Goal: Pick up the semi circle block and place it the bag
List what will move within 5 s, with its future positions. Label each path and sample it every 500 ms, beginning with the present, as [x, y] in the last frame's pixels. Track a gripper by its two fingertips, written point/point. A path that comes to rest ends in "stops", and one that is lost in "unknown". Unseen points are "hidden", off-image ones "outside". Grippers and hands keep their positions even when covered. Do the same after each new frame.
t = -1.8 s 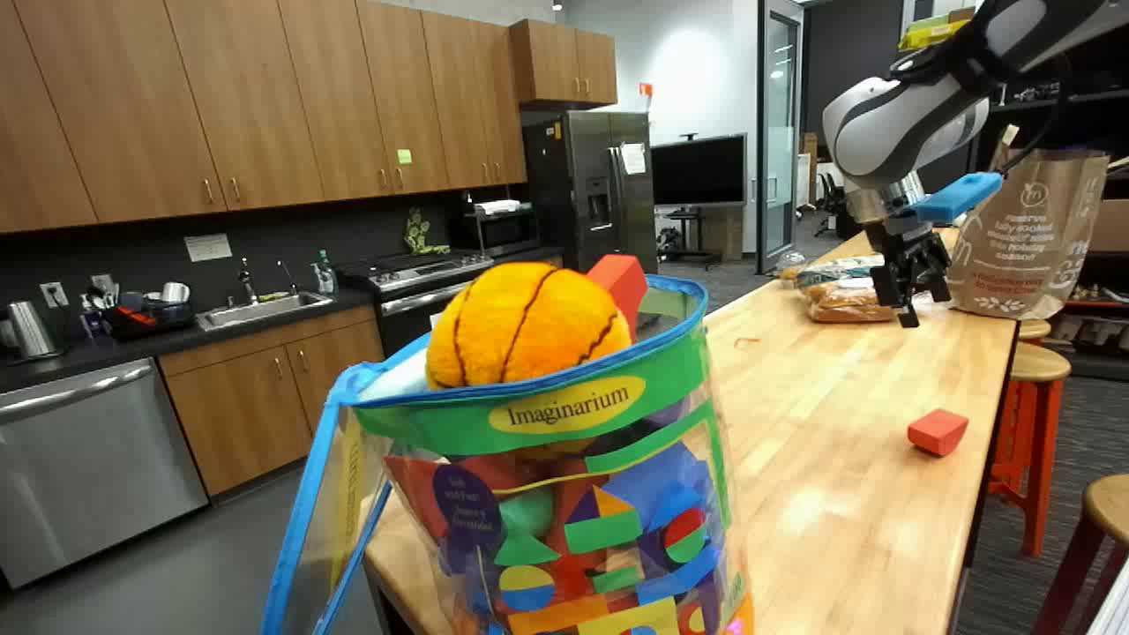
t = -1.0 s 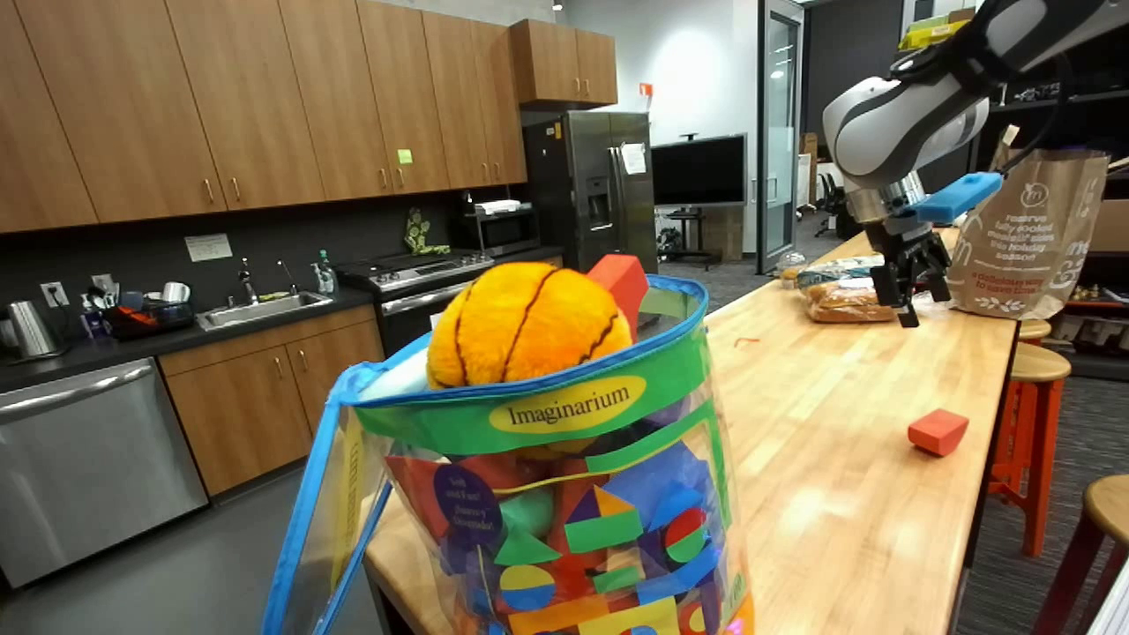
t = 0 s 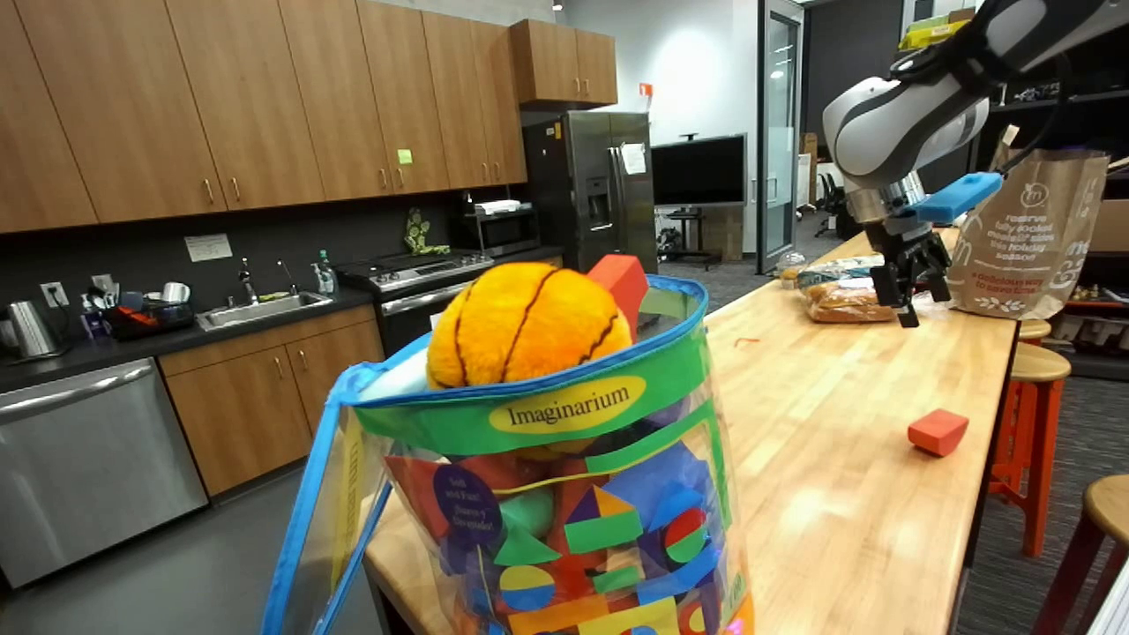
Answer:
gripper: [942, 302]/[913, 327] [942, 302]/[913, 327] [942, 302]/[913, 327] [942, 302]/[913, 327] [943, 307]/[914, 331] [966, 369]/[930, 388] [1012, 436]/[968, 450] [974, 447]/[923, 454] [1000, 485]/[953, 498] [1039, 499]/[970, 514] [999, 484]/[918, 493]

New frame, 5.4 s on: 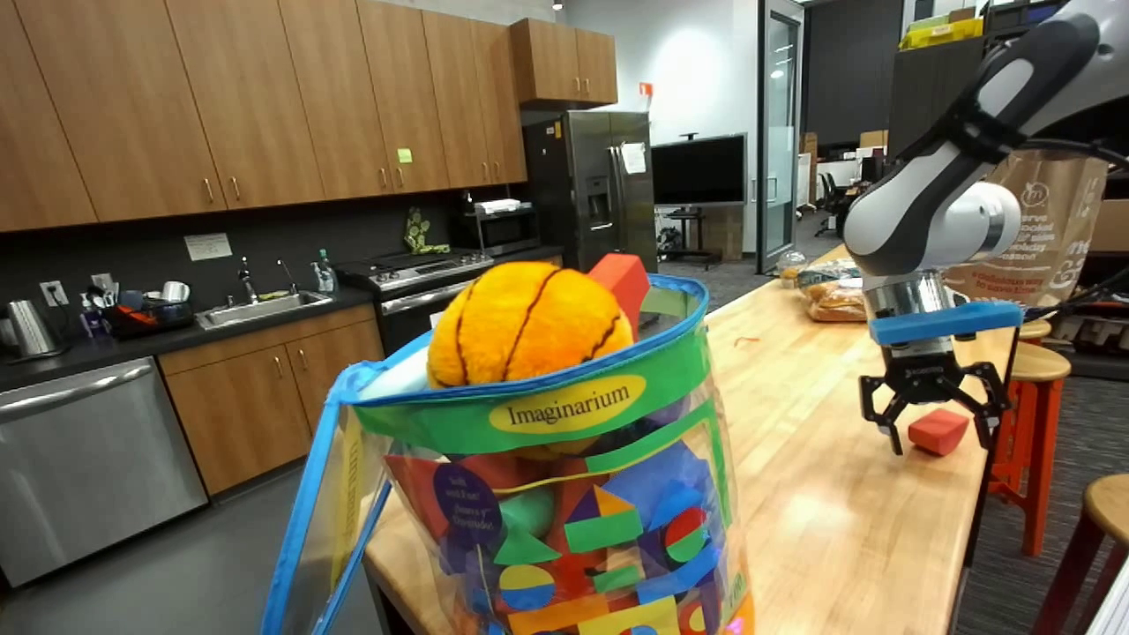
red semicircle block: [937, 432] [937, 432] [937, 432] [937, 432] [937, 432] [937, 432] [937, 432] [937, 432] [935, 431] [926, 395] [914, 335]
gripper: [984, 451]/[902, 457] [984, 396]/[904, 398] [966, 405]/[886, 405] [960, 439]/[878, 439] [973, 464]/[889, 465] [973, 462]/[889, 462] [972, 462]/[889, 461] [977, 459]/[894, 456] [969, 455]/[906, 450] [956, 453]/[921, 450] [959, 412]/[926, 412]

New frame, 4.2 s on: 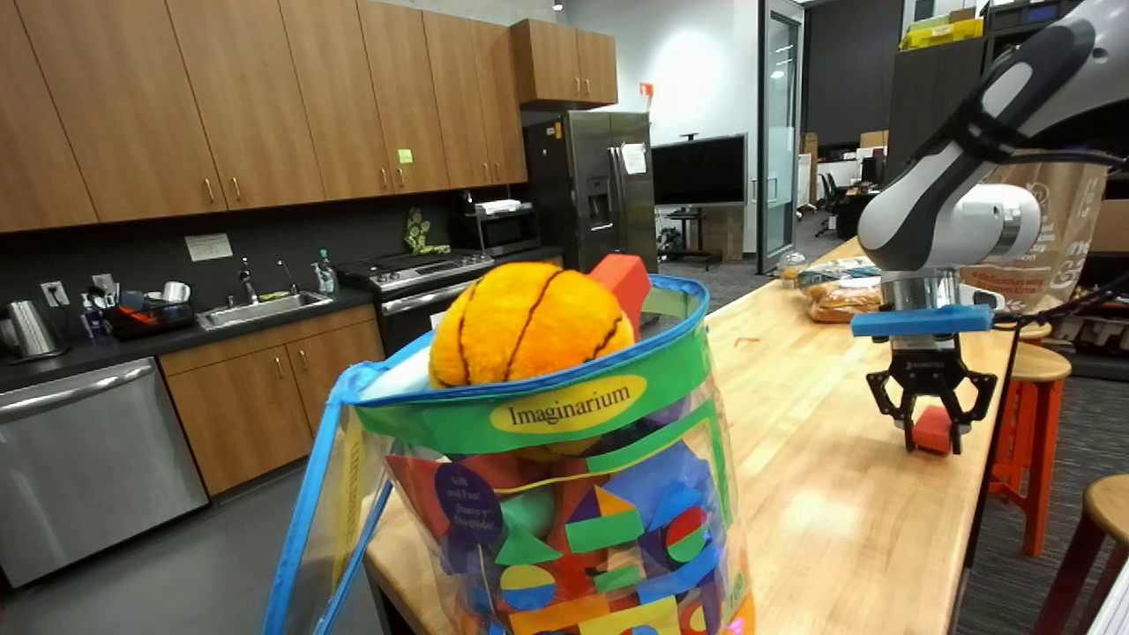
red semicircle block: [933, 430] [921, 371] [909, 311] [878, 235] [805, 134] [725, 75] [610, 26] [579, 62] [560, 111] [547, 154] [539, 191]
gripper: [957, 455]/[913, 450] [962, 446]/[927, 444] [948, 375]/[916, 377] [890, 252]/[863, 259] [829, 145]/[807, 157] [752, 79]/[738, 97] [635, 35]/[630, 52] [552, 94]/[553, 105] [566, 161]/[572, 165] [580, 169]/[587, 169] [569, 213]/[576, 213]

